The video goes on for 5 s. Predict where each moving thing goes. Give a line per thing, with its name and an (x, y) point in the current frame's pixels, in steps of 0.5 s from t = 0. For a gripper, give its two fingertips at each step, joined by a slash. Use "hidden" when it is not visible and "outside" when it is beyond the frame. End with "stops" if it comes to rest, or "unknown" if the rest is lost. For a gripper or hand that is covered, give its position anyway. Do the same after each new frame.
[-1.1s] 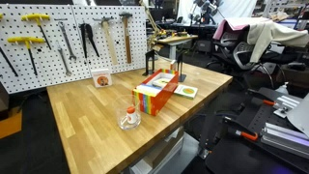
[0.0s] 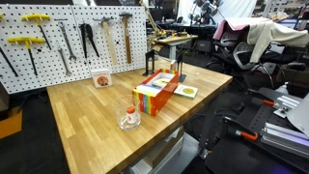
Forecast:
gripper: outside (181, 3)/(157, 4) outside (173, 37)/(151, 39) (170, 44)/(149, 46) (170, 47)/(150, 49) (162, 65)/(145, 67) (157, 75)/(141, 76) (156, 82)/(145, 82) (151, 84)/(149, 84) (150, 85)/(149, 85)

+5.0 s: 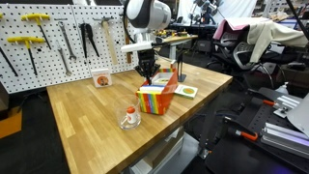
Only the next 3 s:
red box of books with rainbow stripes: (157, 91) (149, 83) (140, 80) (131, 77) (127, 82) (128, 89) (128, 90)
gripper: (150, 85)/(149, 85) (143, 76)/(142, 76) (139, 70)/(138, 70) (129, 70)/(129, 70) (124, 75)/(123, 75) (125, 81)/(125, 81) (125, 79)/(121, 77)

